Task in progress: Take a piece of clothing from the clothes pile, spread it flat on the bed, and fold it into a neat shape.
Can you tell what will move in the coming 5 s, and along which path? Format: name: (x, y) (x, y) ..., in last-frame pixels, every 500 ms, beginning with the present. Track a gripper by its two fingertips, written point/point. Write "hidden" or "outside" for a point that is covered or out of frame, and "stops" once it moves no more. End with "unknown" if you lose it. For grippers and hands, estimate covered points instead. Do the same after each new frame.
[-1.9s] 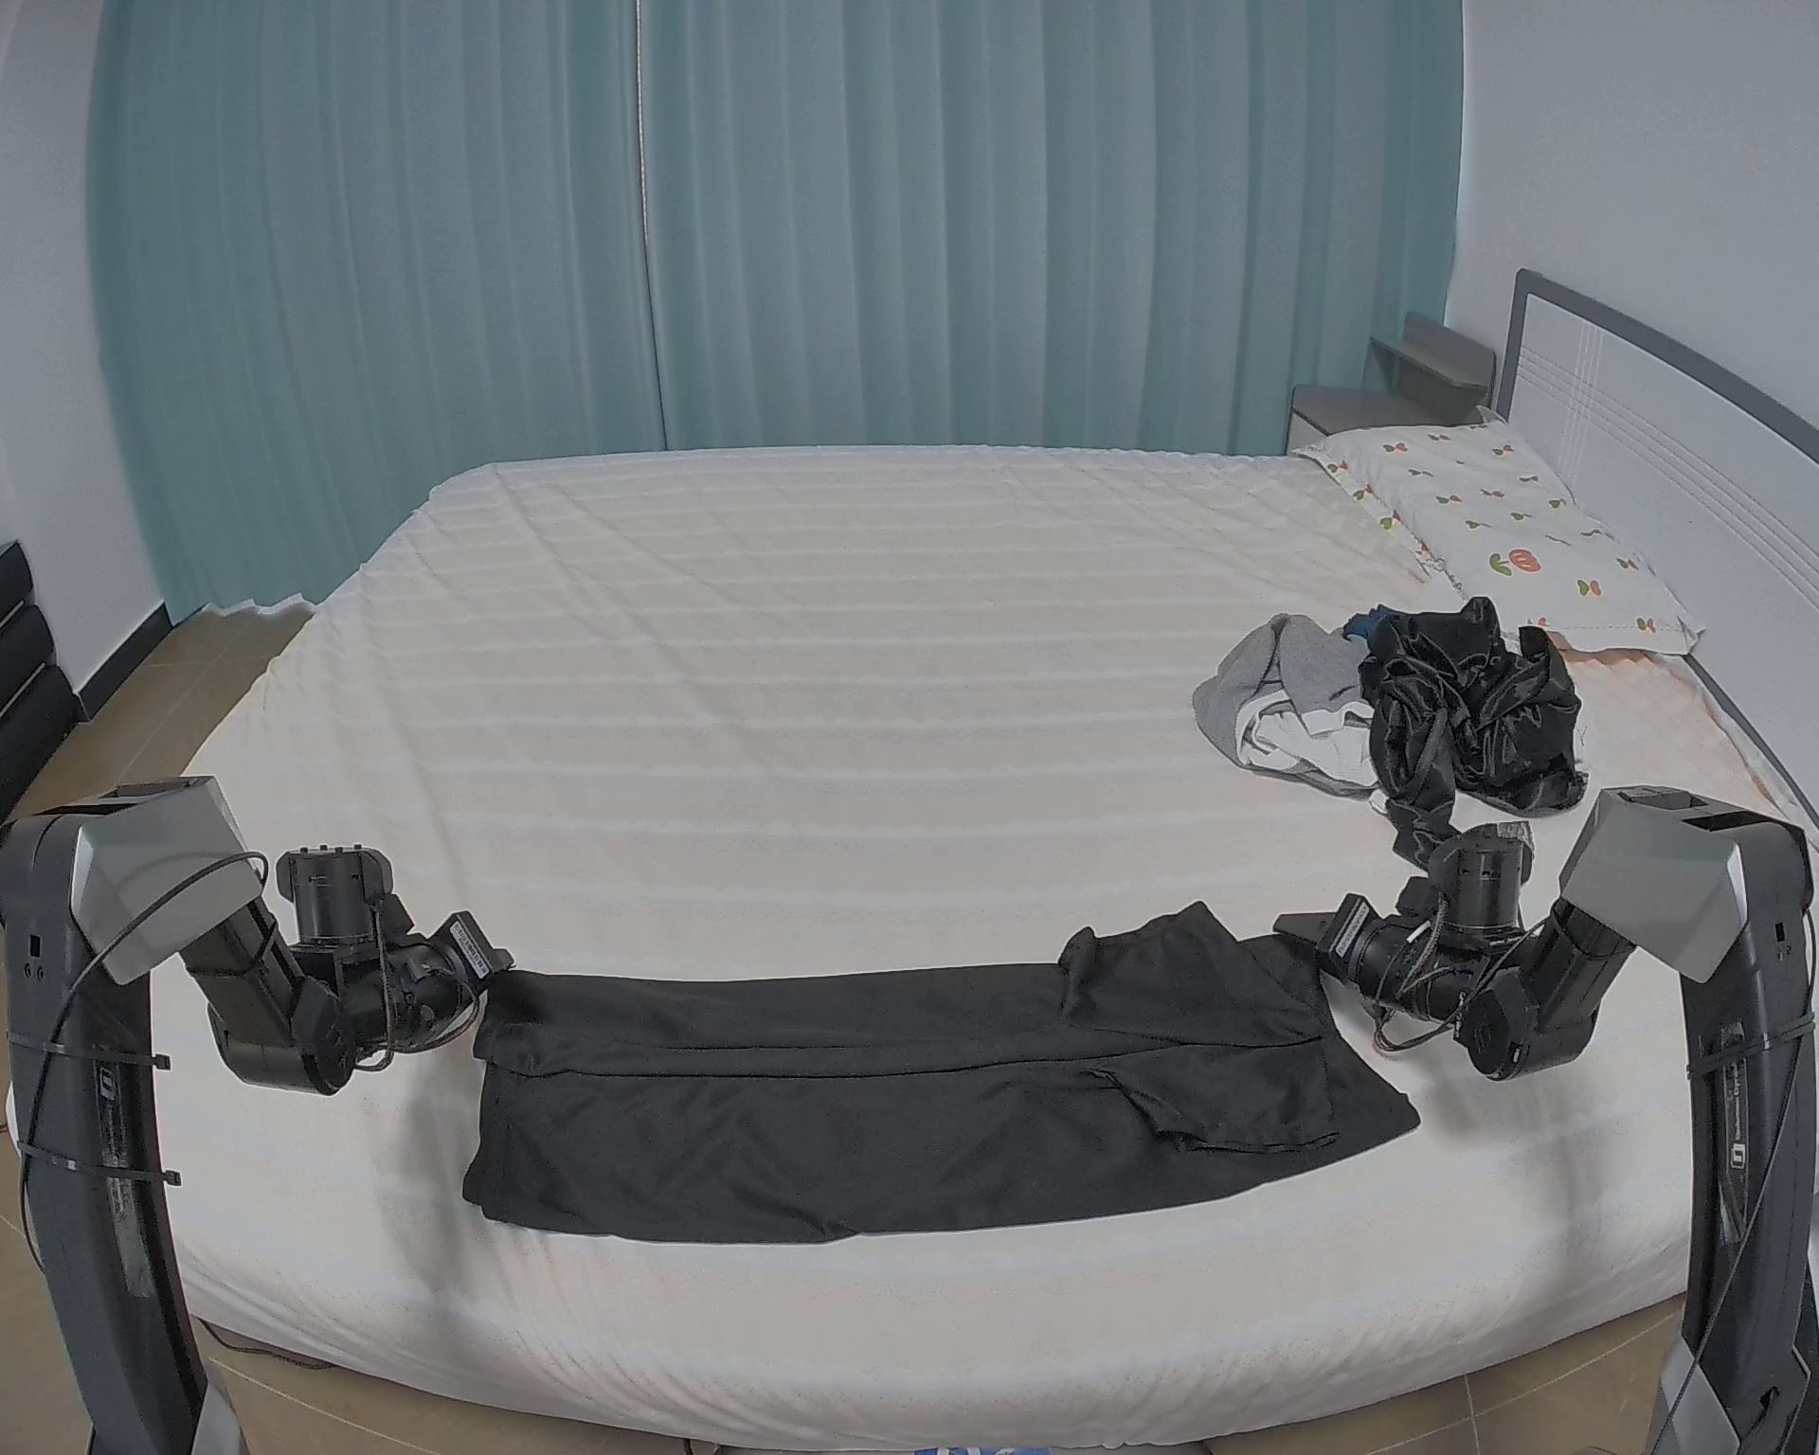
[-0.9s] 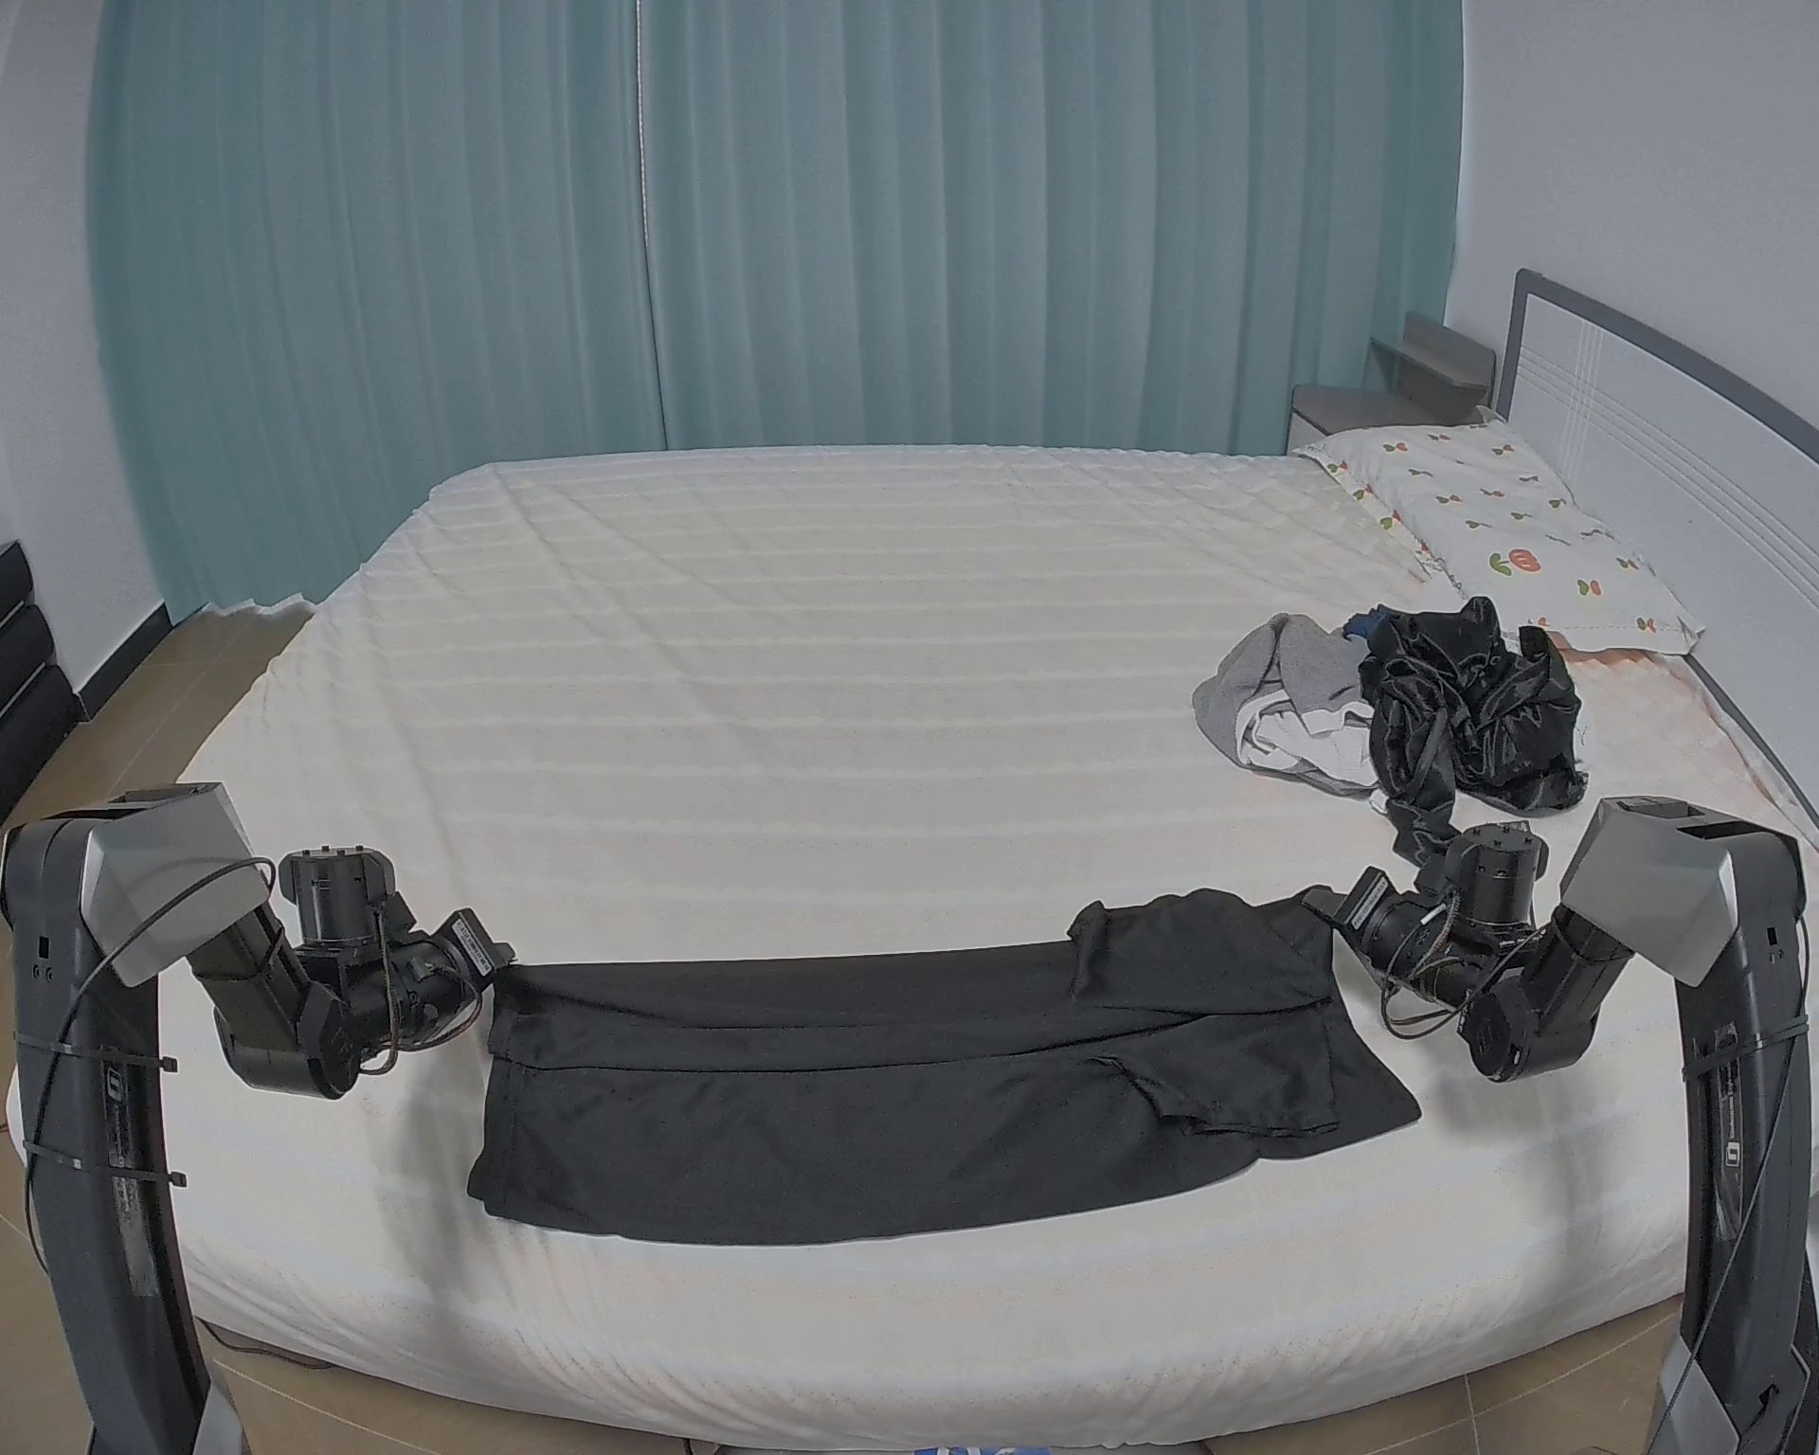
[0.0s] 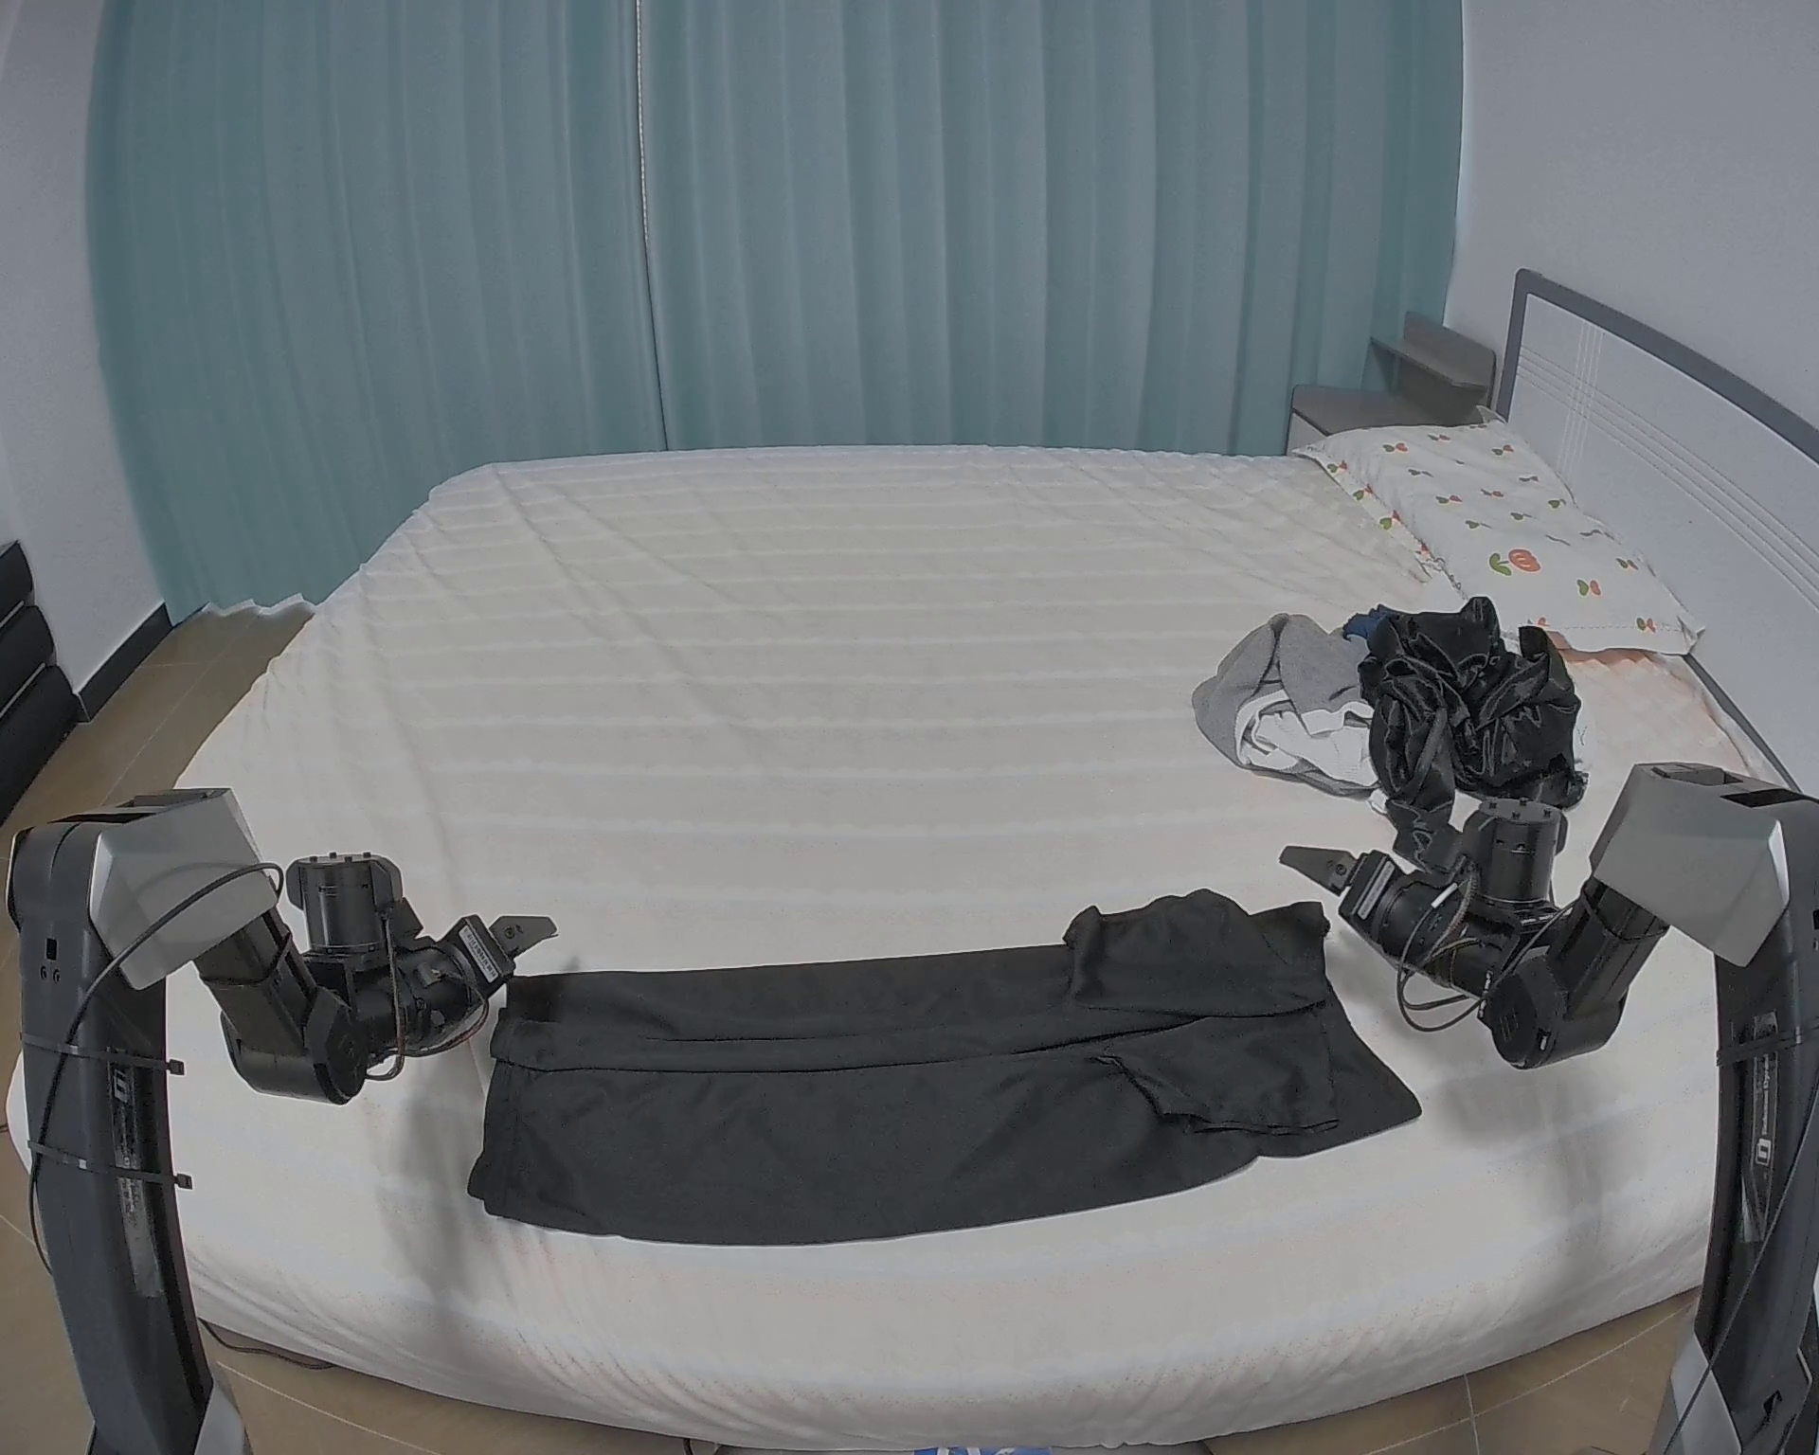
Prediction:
robot's left gripper: (482, 989)/(549, 928) (482, 990)/(549, 929) (482, 990)/(549, 929) (482, 991)/(549, 929) (482, 992)/(549, 930) (482, 993)/(550, 931) (470, 982)/(537, 918) (502, 986)/(589, 945) (535, 1021)/(627, 981) (504, 1073)/(605, 1055) (453, 1008)/(551, 983)
robot's right gripper: (1274, 855)/(1335, 908) (1203, 883)/(1276, 921) (1251, 931)/(1257, 933) (1278, 950)/(1282, 951) (1304, 963)/(1307, 965) (1306, 979)/(1312, 983) (1302, 944)/(1358, 1002) (1305, 960)/(1360, 1020) (1298, 977)/(1355, 1035) stops

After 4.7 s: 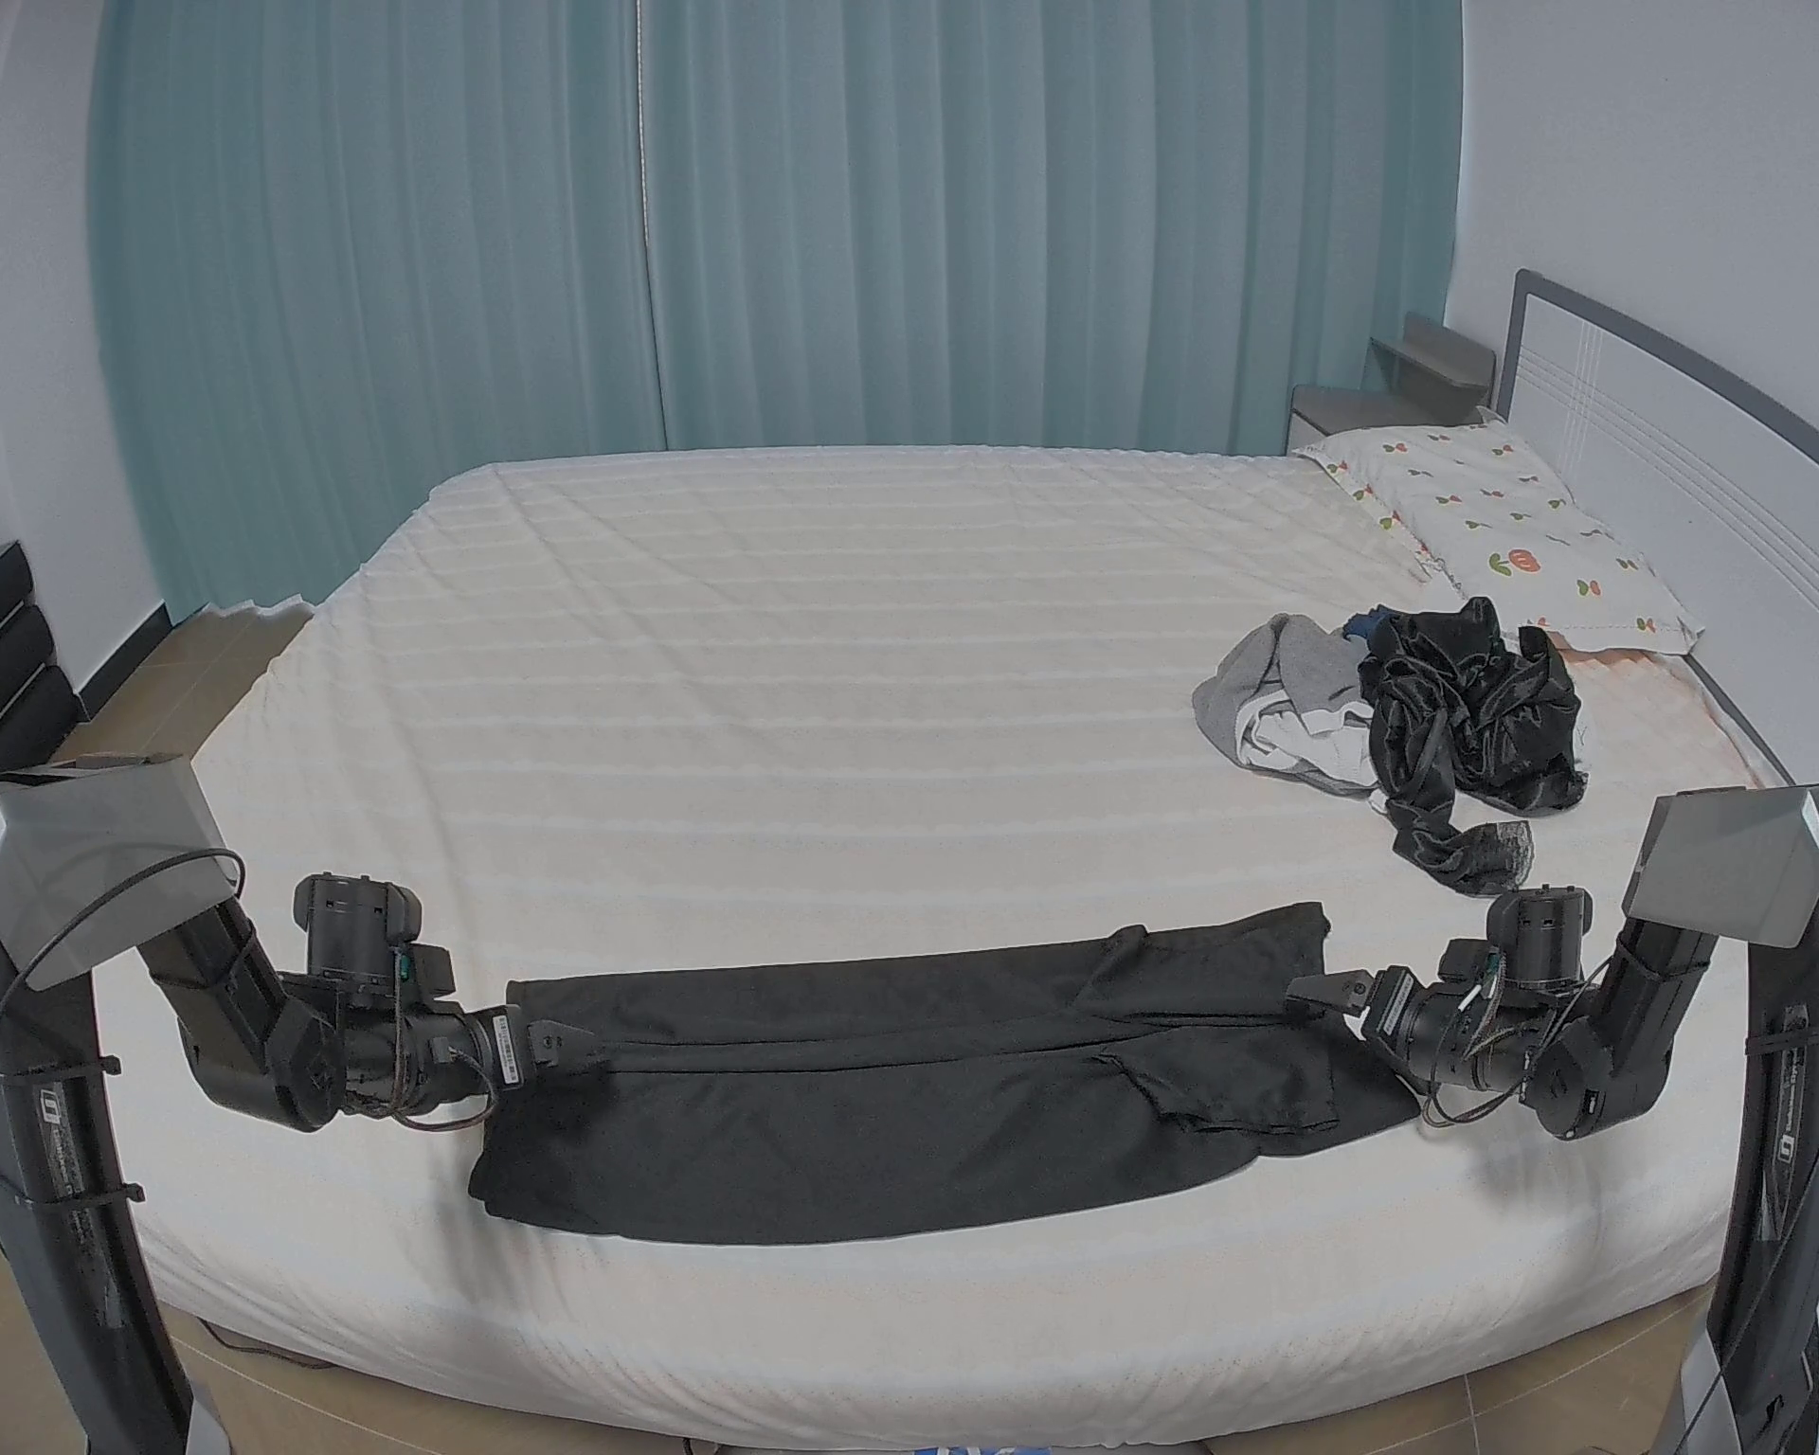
black T-shirt: (941, 1083) (940, 1080) (939, 1077) (938, 1075) (938, 1080) (938, 1080) (938, 1080) (937, 1079) (935, 1074) (934, 1060) (933, 1046)
robot's left gripper: (482, 1052)/(581, 1031) (459, 1006)/(558, 981) (486, 1006)/(578, 965) (497, 1015)/(594, 986) (499, 1051)/(597, 1032) (503, 1056)/(600, 1037) (532, 1061)/(587, 1051) (550, 1052)/(557, 1051) (538, 1038)/(545, 1036) (532, 995)/(539, 992) (548, 977)/(555, 974)

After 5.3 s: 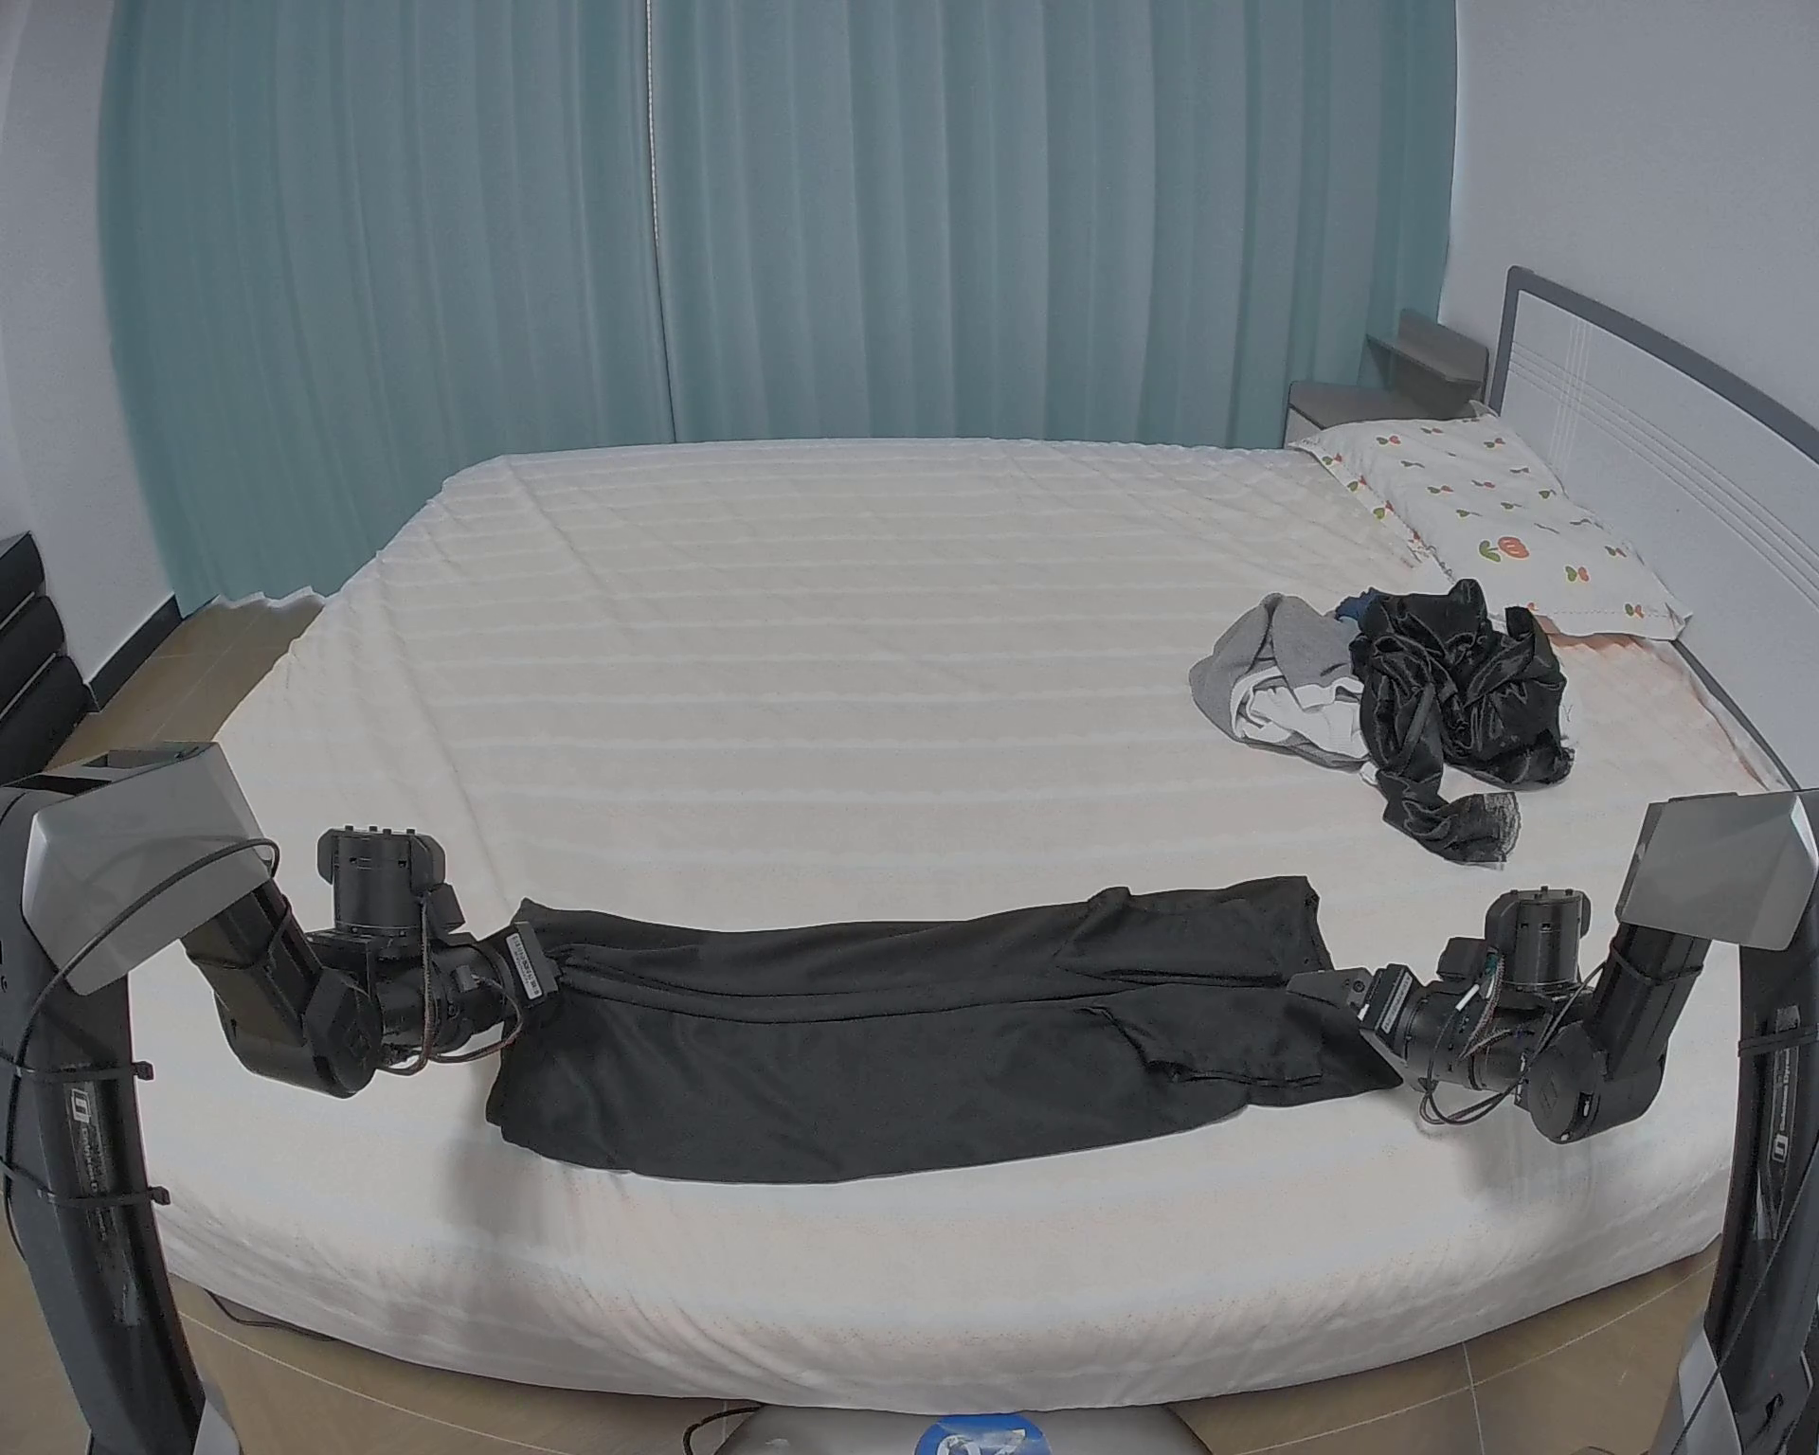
black T-shirt: (932, 1037) (932, 1038) (932, 1039) (932, 1040) (932, 1040) (932, 1040) (929, 997) (929, 983) (926, 976) (896, 971) (848, 966)
robot's left gripper: (551, 970)/(559, 967) (547, 979)/(563, 971) (513, 1004)/(608, 964) (535, 1010)/(592, 995) (549, 999)/(555, 998) (550, 992)/(556, 990) (556, 969)/(562, 967) (566, 917)/(571, 915) (600, 921)/(606, 919) (664, 919)/(671, 918) (751, 887)/(759, 884)
robot's right gripper: (1295, 975)/(1352, 1033) (1294, 977)/(1351, 1034) (1294, 978)/(1351, 1035) (1294, 979)/(1351, 1035) (1294, 978)/(1351, 1035) (1294, 978)/(1351, 1035) (1297, 970)/(1353, 1027) (1309, 957)/(1363, 1016) (1346, 899)/(1387, 970) stops

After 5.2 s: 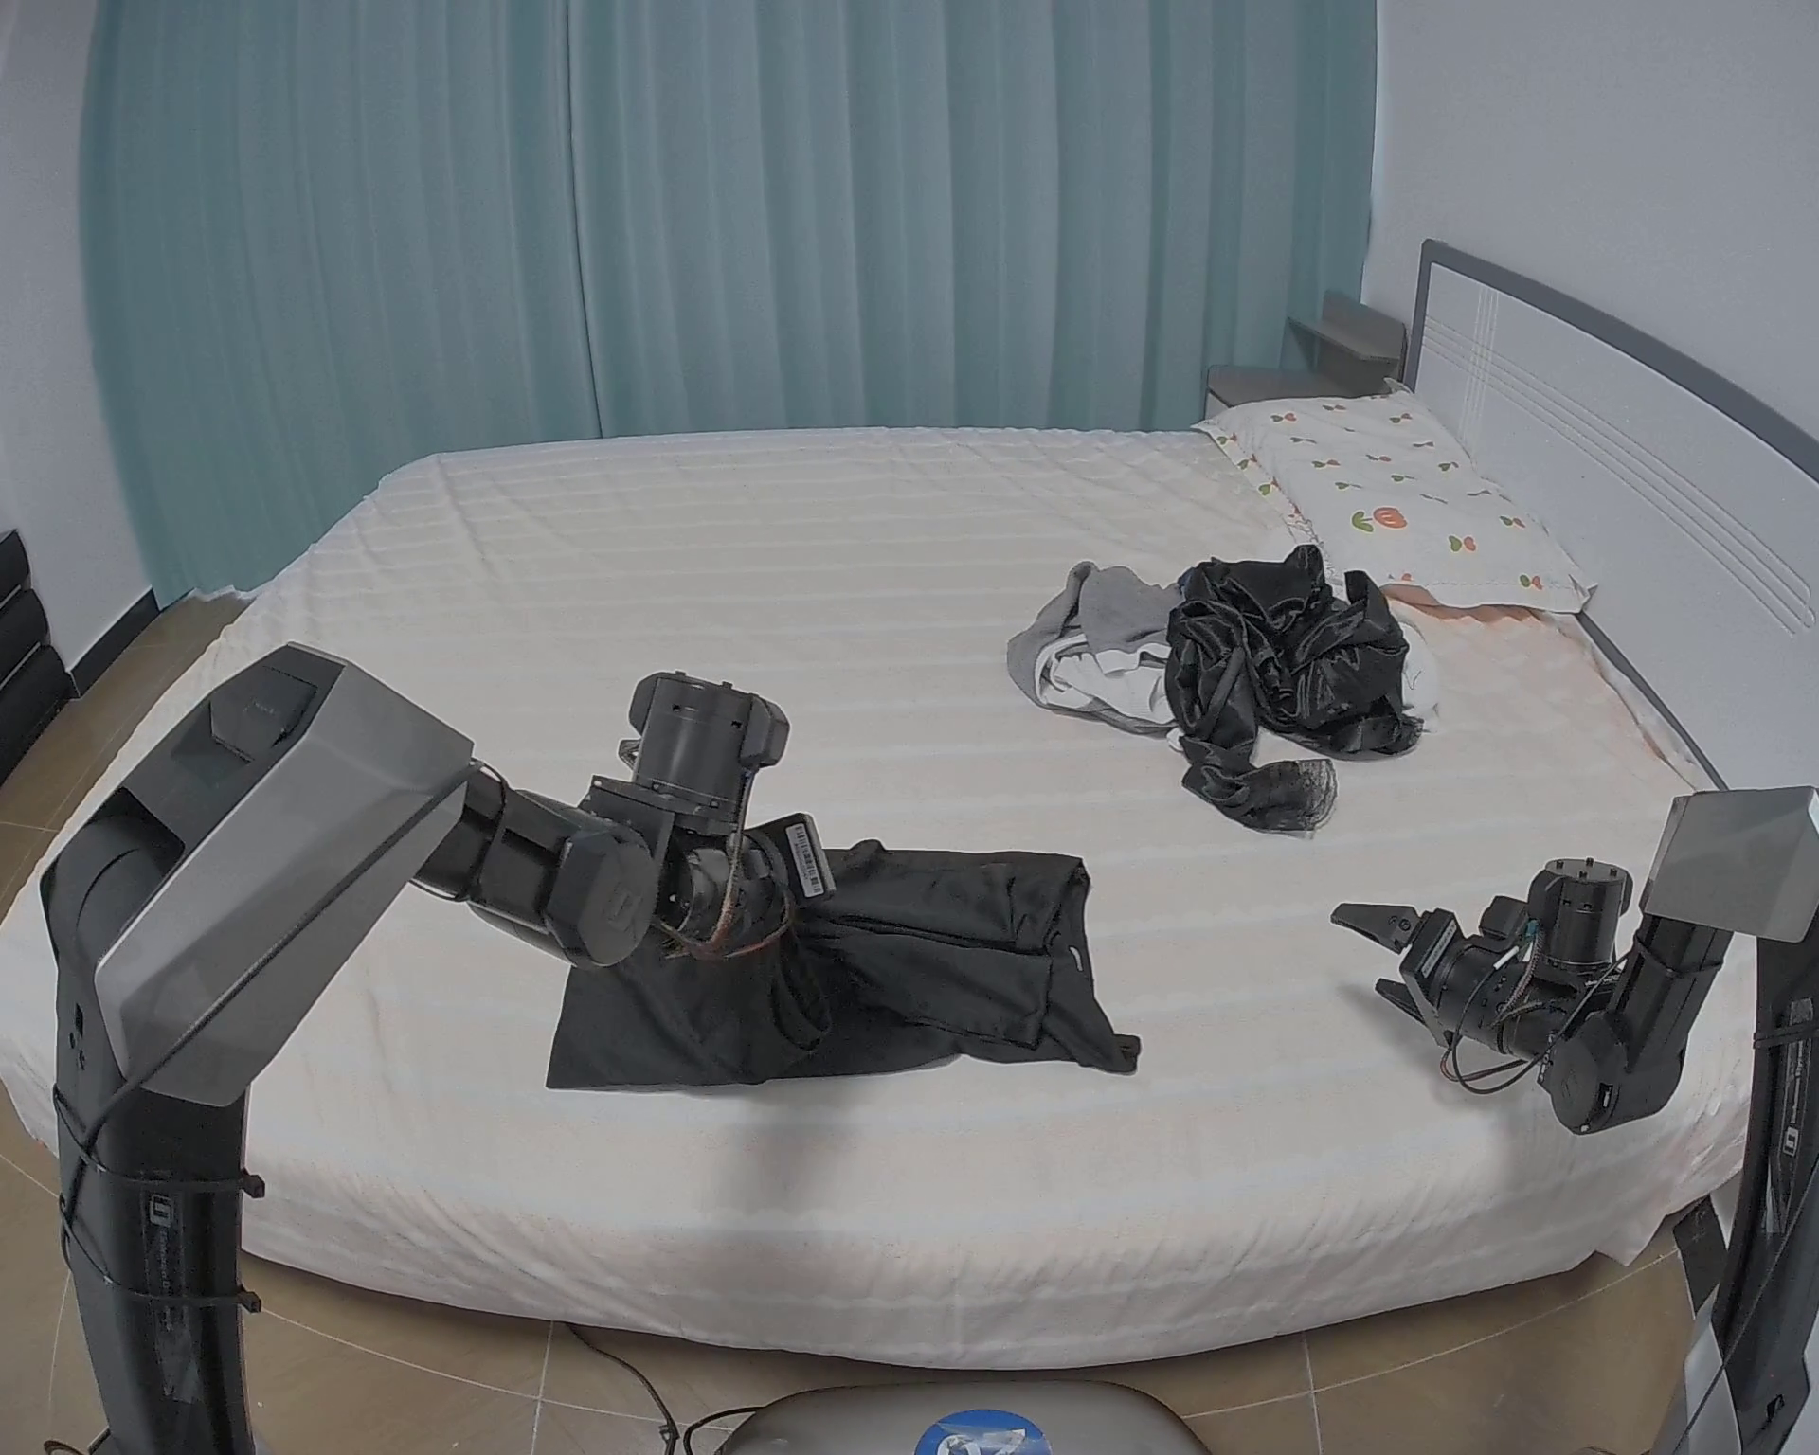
black T-shirt: (827, 963) (756, 966) (736, 977) (725, 983) (729, 983) (778, 986) (869, 993) (938, 1001) (946, 1012) (938, 1022) (931, 1032)
robot's left gripper: (788, 878)/(795, 876) (833, 855)/(840, 853) (798, 887)/(900, 840) (710, 901)/(820, 828) (586, 950)/(671, 855) (580, 980)/(650, 875) (568, 993)/(634, 890) (572, 1013)/(634, 906) (573, 1023)/(637, 918) stops
robot's right gripper: (1342, 904)/(1384, 974) (1339, 909)/(1381, 978) (1339, 910)/(1381, 979) (1336, 916)/(1378, 985) (1326, 926)/(1370, 994) (1325, 927)/(1369, 994) (1323, 924)/(1368, 990) (1313, 927)/(1361, 991) (1212, 921)/(1277, 980) (1085, 907)/(1181, 942) (1084, 922)/(1193, 934)

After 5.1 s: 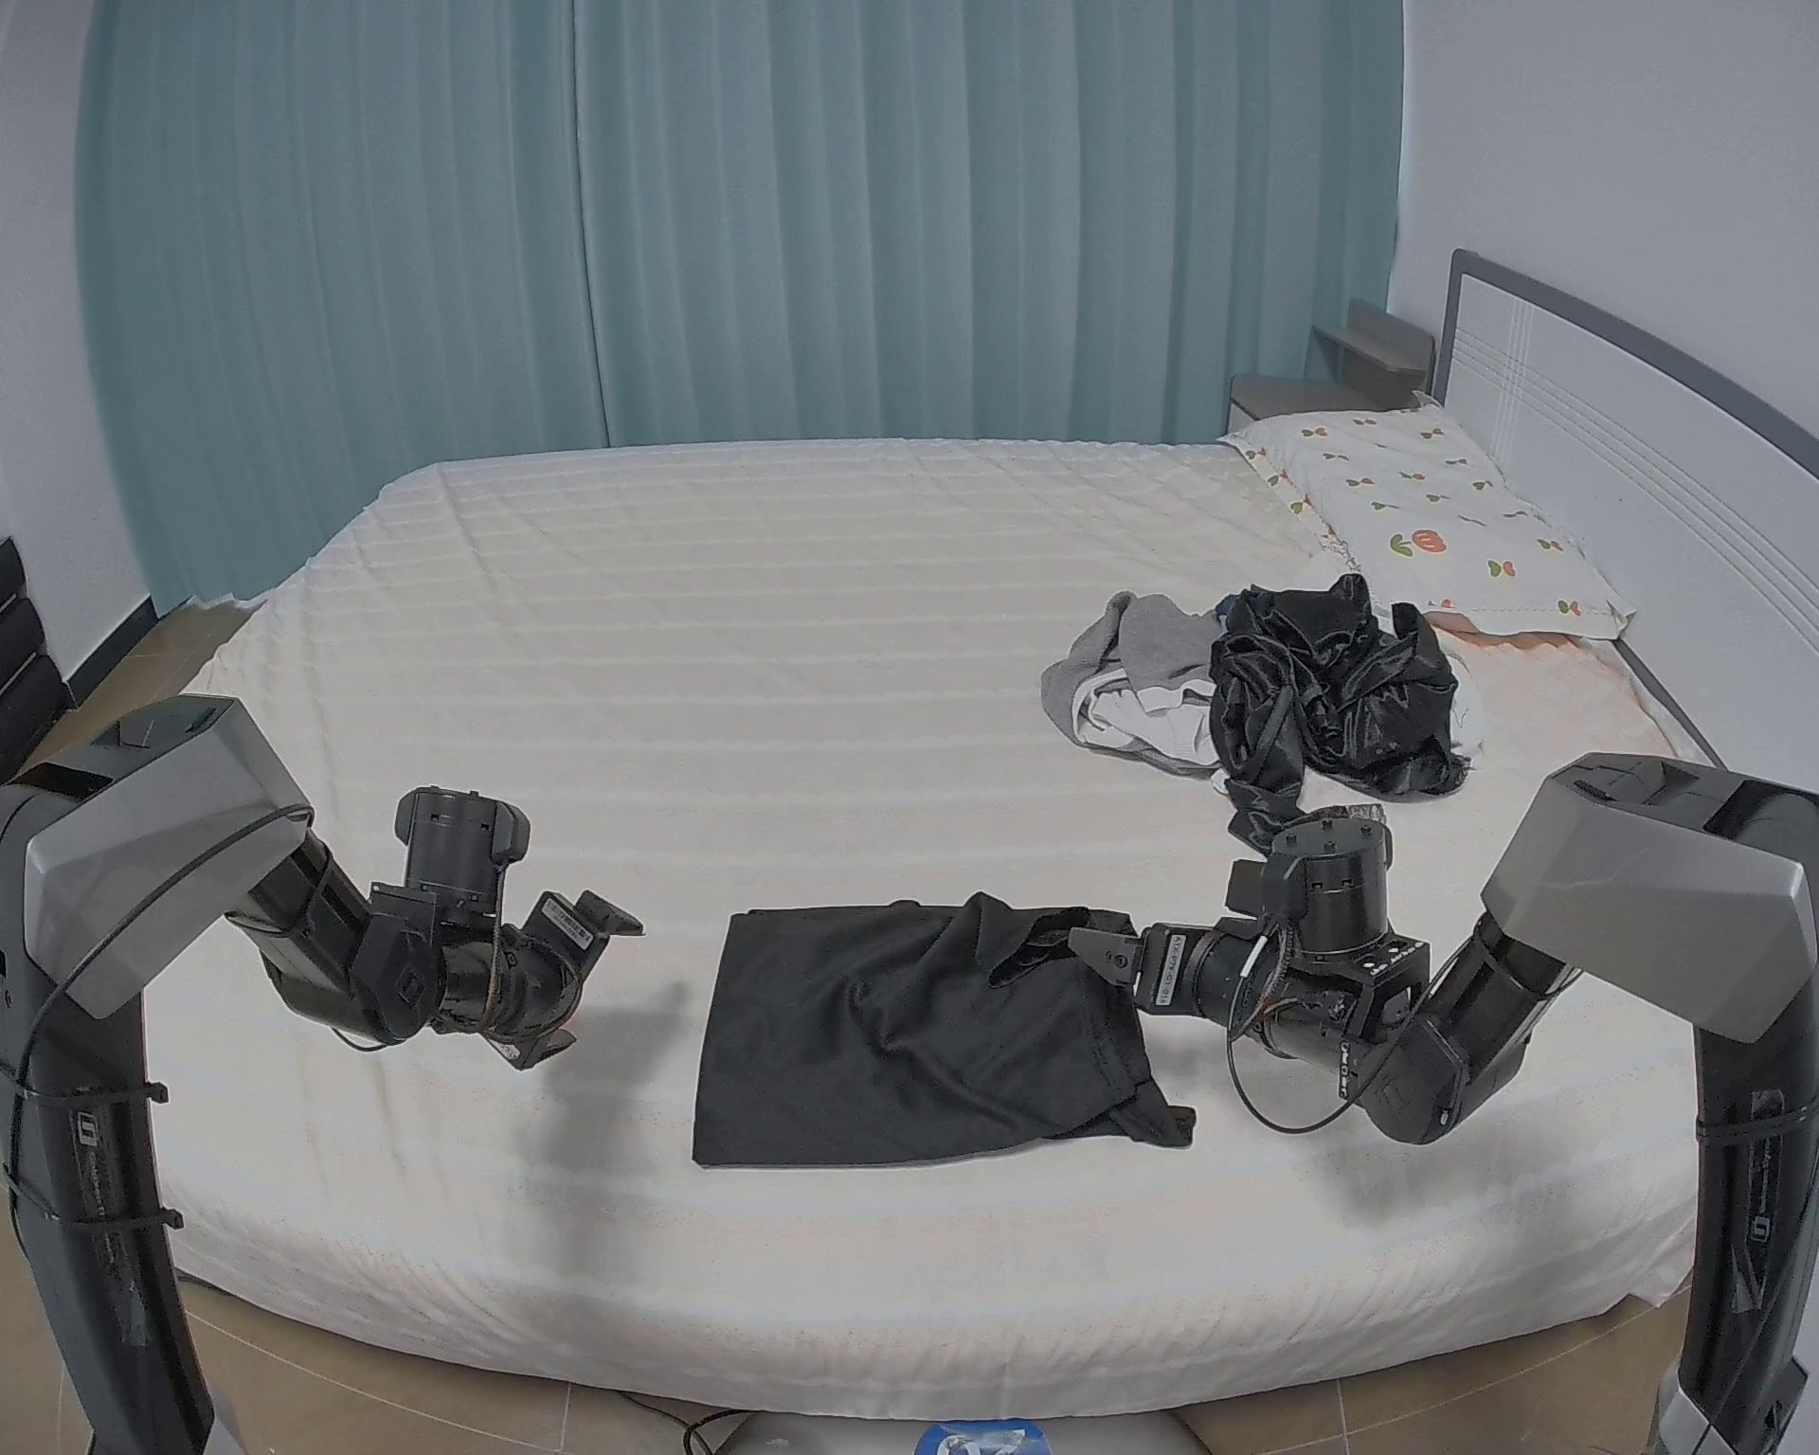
black T-shirt: (929, 1034) (1009, 1044) (1026, 1061) (1031, 1075) (1040, 1069) stops
robot's right gripper: (1081, 924)/(1191, 932) (1086, 926)/(1202, 916) (1110, 963)/(1224, 928) (1194, 917)/(1203, 915) (1195, 942)/(1212, 946) (1180, 892)/(1282, 903) (1158, 939)/(1260, 920) (1209, 925)/(1222, 926) (1214, 926)/(1236, 931) (1241, 946)/(1322, 977) (1209, 1046)/(1288, 1066)

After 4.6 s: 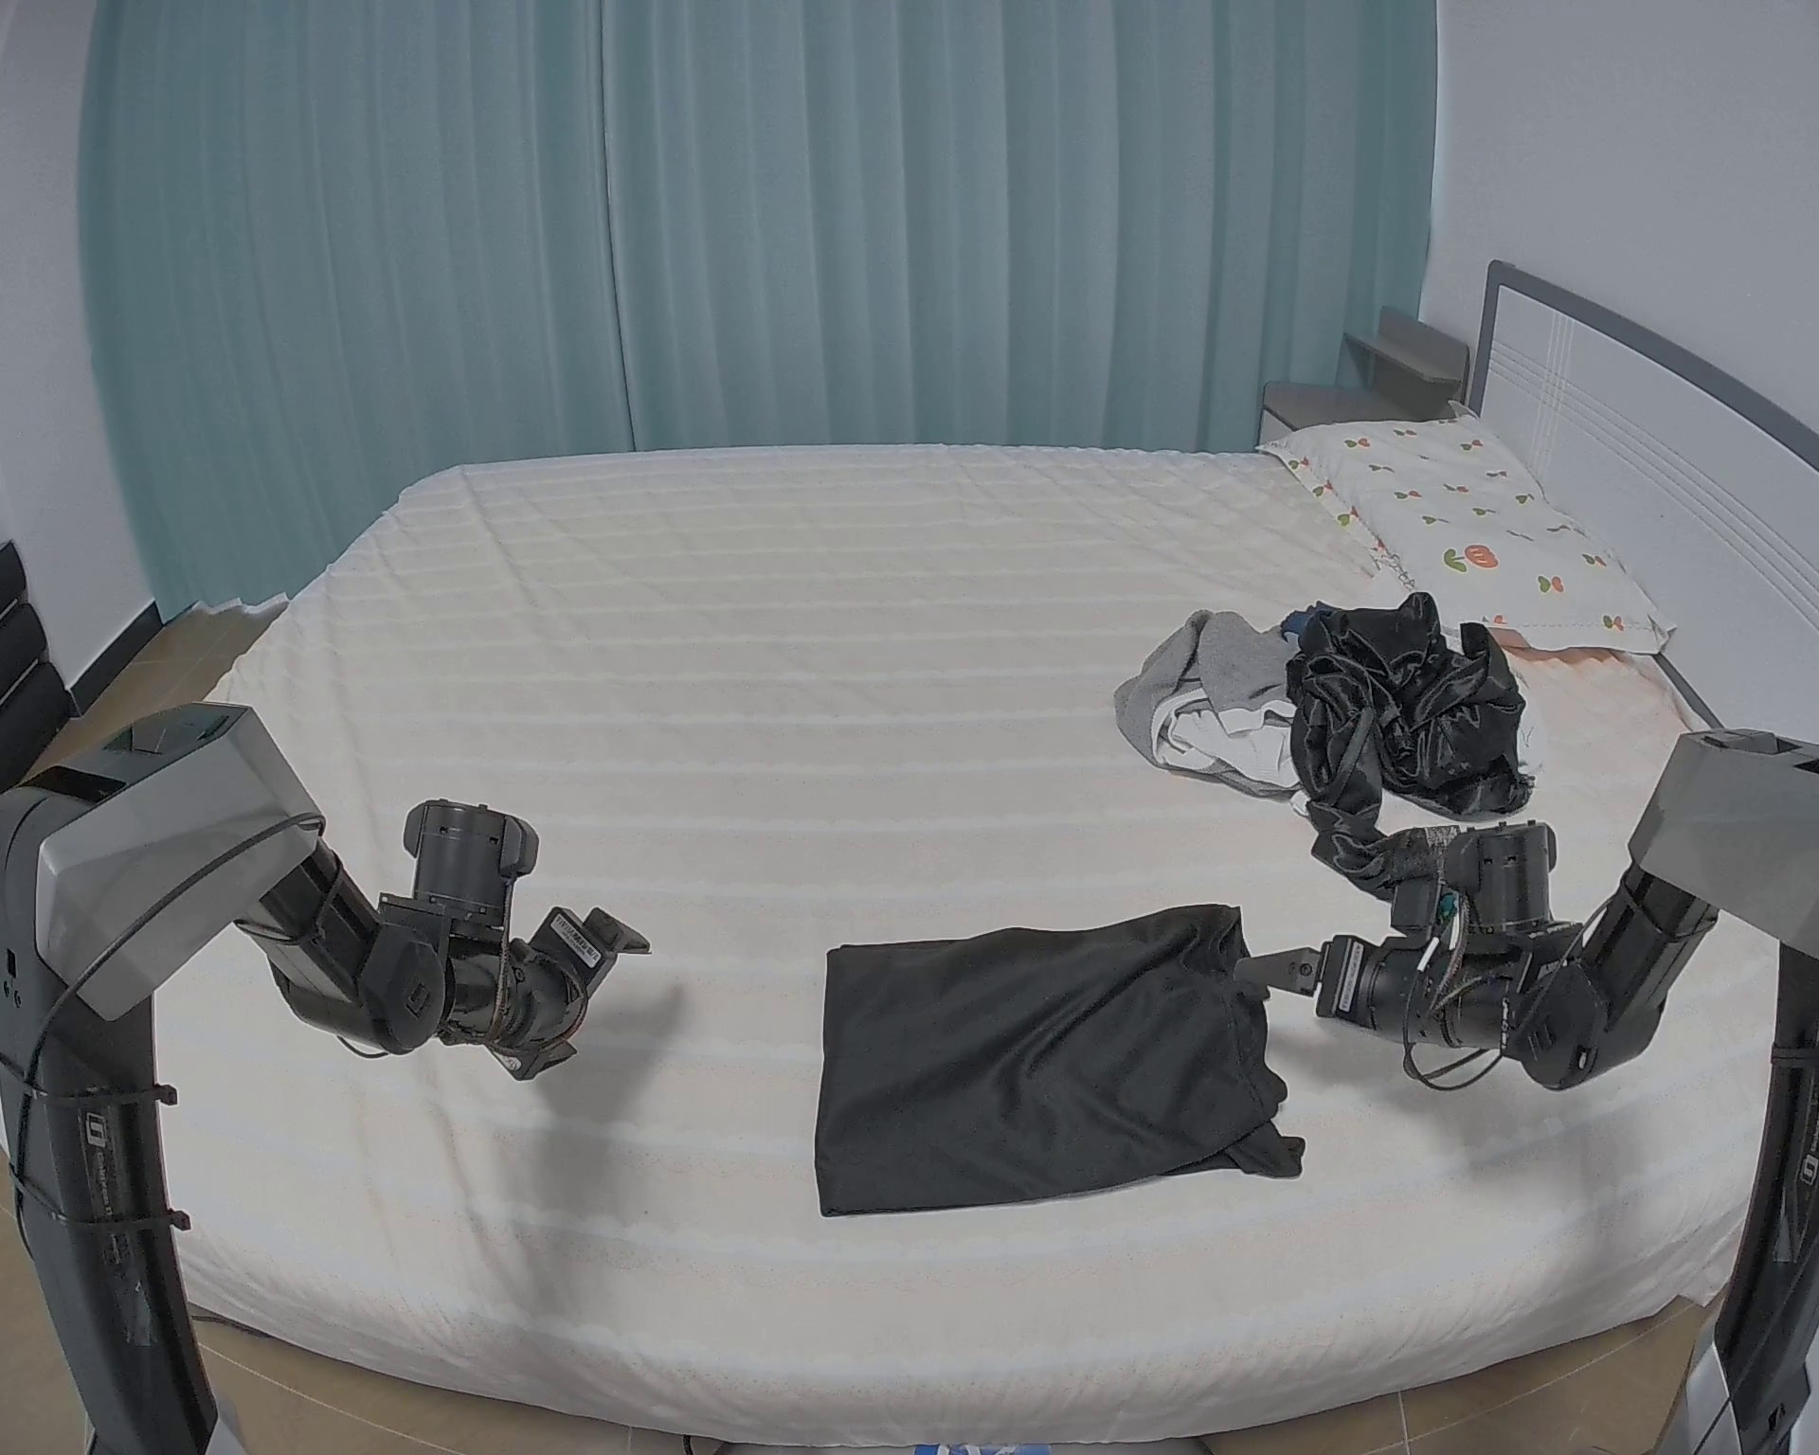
robot's right gripper: (1241, 966)/(1320, 994) (1208, 1049)/(1286, 1068) (1263, 1088)/(1267, 1089) (1287, 1115)/(1291, 1116) (1267, 1088)/(1339, 1096) (1231, 922)/(1309, 952) (1184, 916)/(1250, 942) (1240, 917)/(1244, 920) (1234, 894)/(1272, 927) (1264, 972)/(1330, 1029) (1248, 1028)/(1316, 1072)

